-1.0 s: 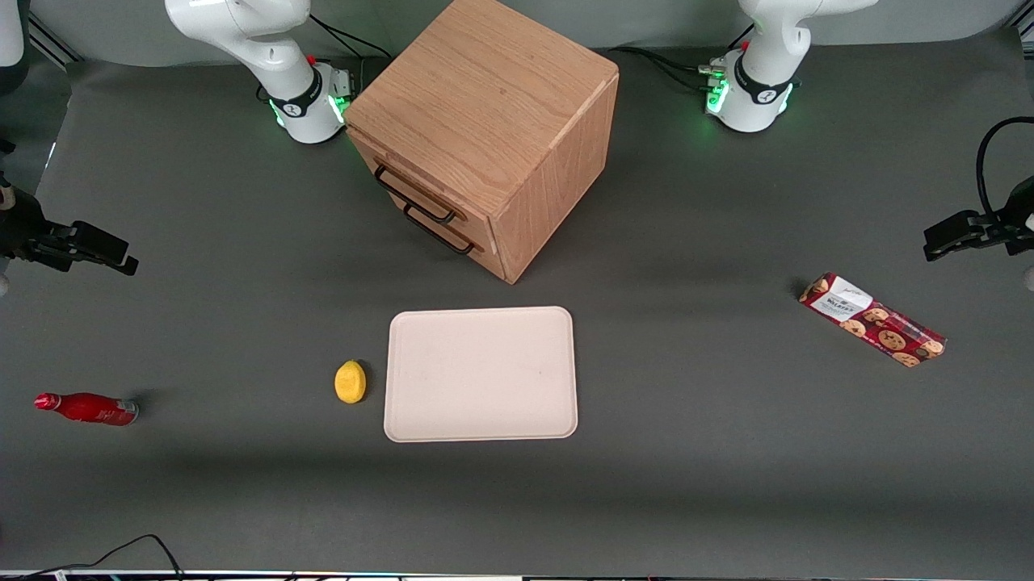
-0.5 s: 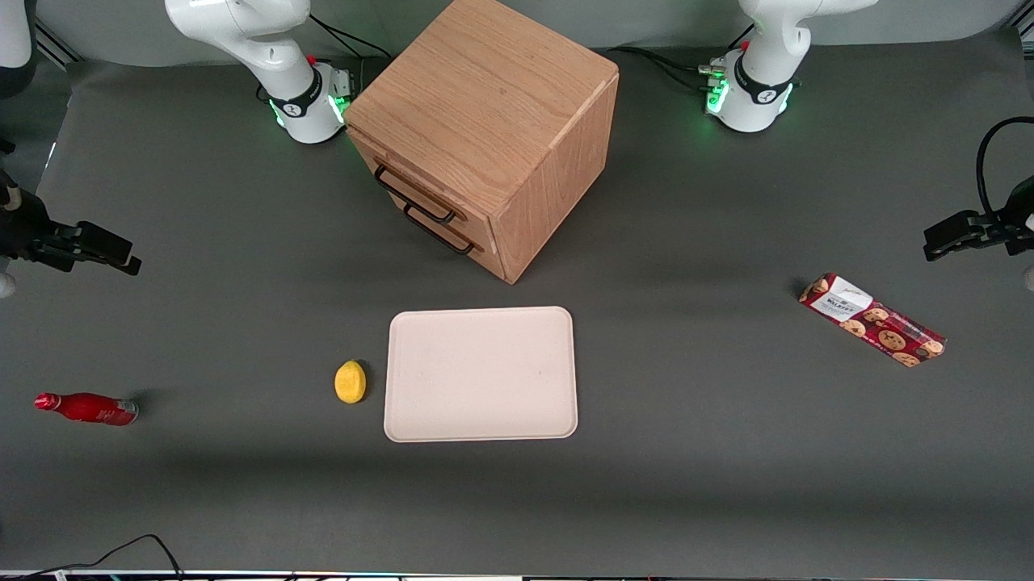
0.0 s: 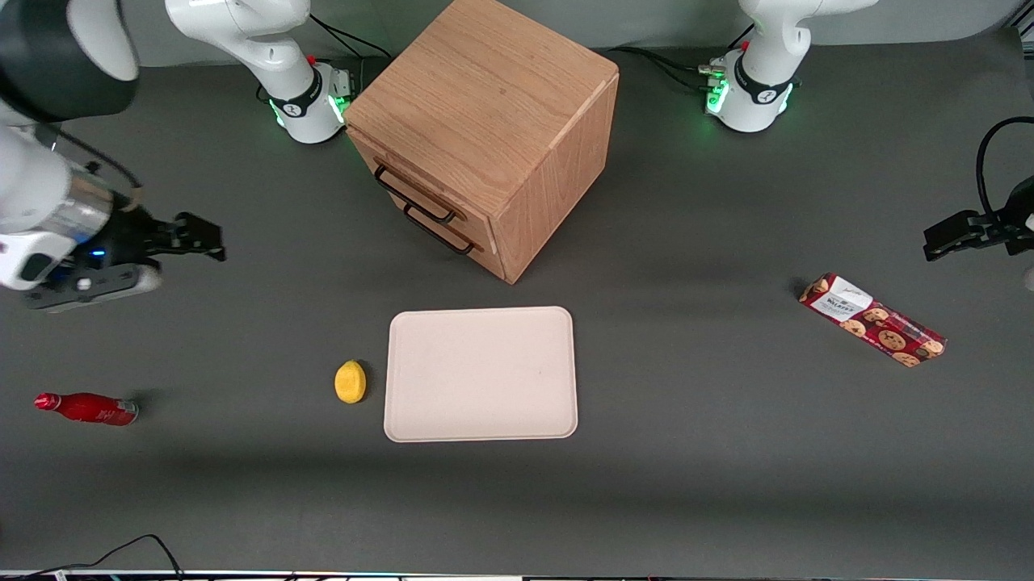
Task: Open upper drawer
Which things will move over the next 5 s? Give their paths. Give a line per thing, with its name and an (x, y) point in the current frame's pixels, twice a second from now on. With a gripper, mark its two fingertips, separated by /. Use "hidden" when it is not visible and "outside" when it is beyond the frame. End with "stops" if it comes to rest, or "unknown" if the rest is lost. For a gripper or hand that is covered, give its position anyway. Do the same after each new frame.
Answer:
wooden upper drawer with black handle: (473, 140) (473, 140) (473, 140) (473, 140) (473, 140) (473, 140) (473, 141) (472, 142) (465, 149) (458, 157) (449, 166)
gripper: (161, 270)/(221, 257) (276, 259)/(329, 232) (351, 246)/(395, 214) (372, 240)/(407, 202) (374, 236)/(405, 197) (380, 233)/(410, 194) (383, 236)/(412, 198) (387, 240)/(416, 203) (387, 242)/(416, 205) (381, 250)/(412, 213) (362, 265)/(394, 229)

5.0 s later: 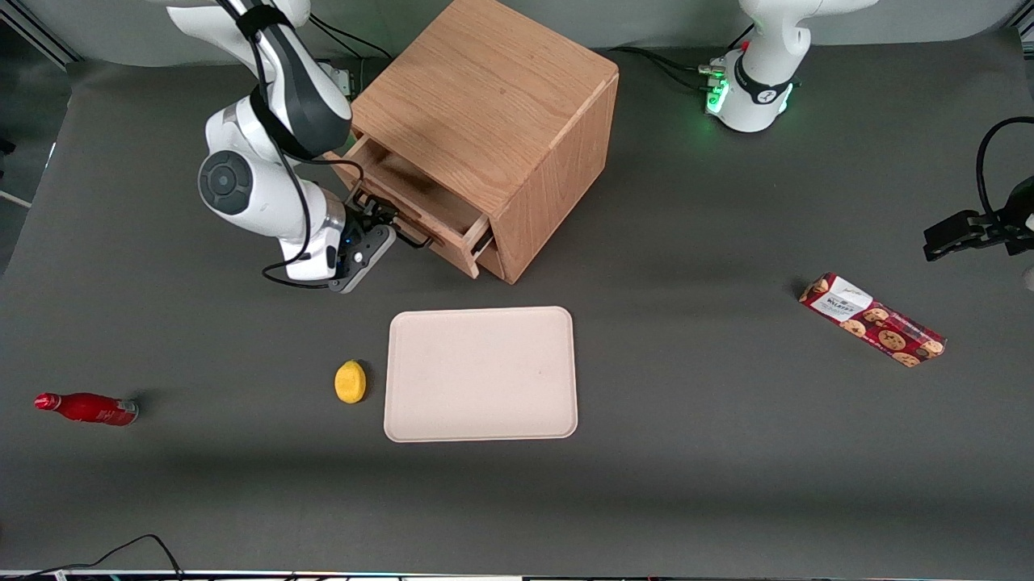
wooden upper drawer with black handle: (451, 165) (433, 184) (417, 202) (403, 218) (395, 228) (391, 233) stops
gripper: (364, 264)/(396, 228) (342, 283)/(374, 247) (321, 300)/(356, 266) (297, 314)/(331, 279) (280, 322)/(316, 288) (276, 325)/(312, 291) (270, 328)/(306, 294) (252, 322)/(290, 286) (162, 296)/(215, 272) (94, 215)/(151, 221) (55, 188)/(113, 197)

